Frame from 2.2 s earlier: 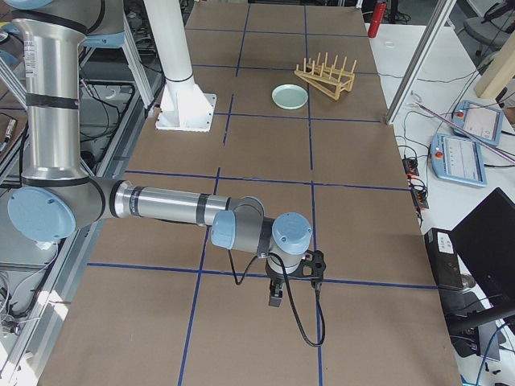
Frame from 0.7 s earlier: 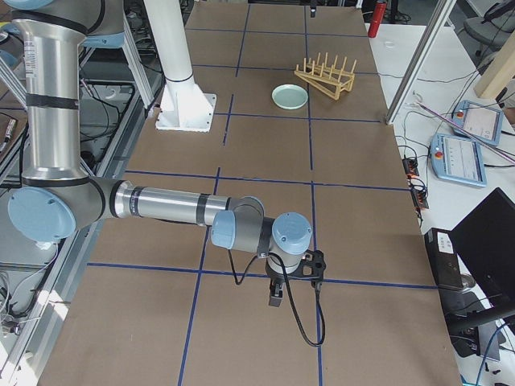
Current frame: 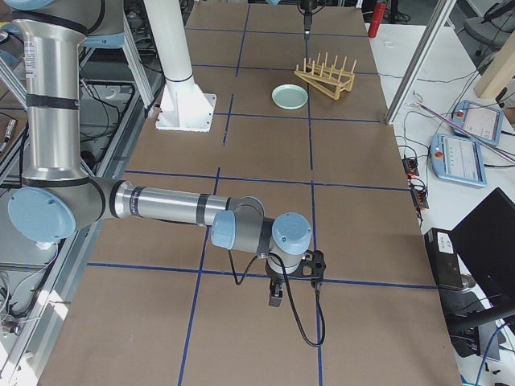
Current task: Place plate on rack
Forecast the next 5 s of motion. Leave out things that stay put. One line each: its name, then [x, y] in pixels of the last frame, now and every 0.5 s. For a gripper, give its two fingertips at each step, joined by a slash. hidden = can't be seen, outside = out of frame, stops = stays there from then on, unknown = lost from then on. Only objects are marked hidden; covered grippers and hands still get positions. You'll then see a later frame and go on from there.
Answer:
pale green plate: [290, 96] [290, 96] [290, 96] [290, 96] [290, 96] [290, 96] [290, 96] [290, 96] [295, 74] [301, 44] [309, 34]
robot's left gripper: [299, 52]/[299, 60] [286, 84]/[286, 94] [286, 101]/[287, 112] [287, 104]/[287, 115] [288, 106]/[287, 116] [288, 108]/[288, 115] [288, 111]/[288, 113] [289, 107]/[289, 107] [291, 82]/[291, 83] [301, 46]/[301, 46] [313, 29]/[314, 29]

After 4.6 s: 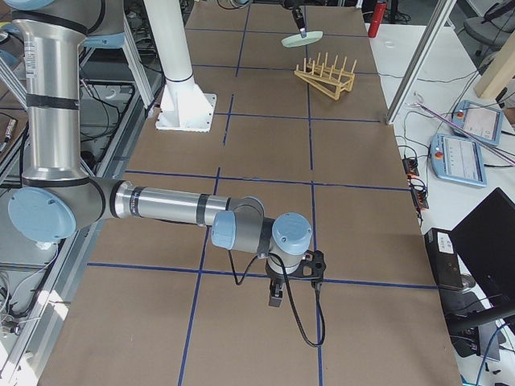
pale green plate: [303, 39] [311, 33] [324, 33] [339, 33] [349, 36] [350, 41] [348, 46] [345, 52] [344, 56] [344, 59] [344, 62]
robot's left gripper: [304, 41]/[304, 41] [315, 26]/[316, 26] [330, 13]/[330, 13] [345, 16]/[346, 16] [353, 23]/[353, 23] [355, 27]/[355, 27] [354, 32]/[354, 32] [349, 40]/[349, 40] [345, 46]/[345, 45] [343, 48]/[346, 44] [339, 51]/[347, 38]

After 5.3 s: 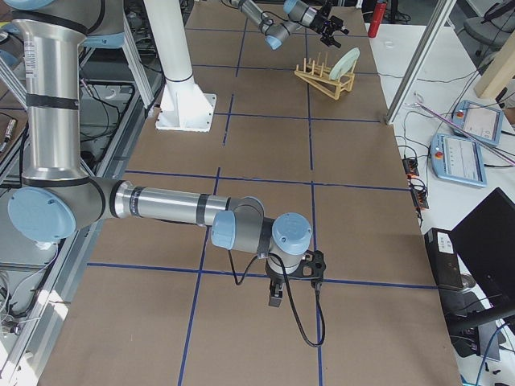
robot's left gripper: [340, 49]/[347, 38] [336, 43]/[339, 38] [333, 32]/[332, 37] [332, 18]/[329, 28] [325, 11]/[320, 21] [311, 4]/[307, 11] [290, 1]/[289, 7] outside/[286, 1] stops

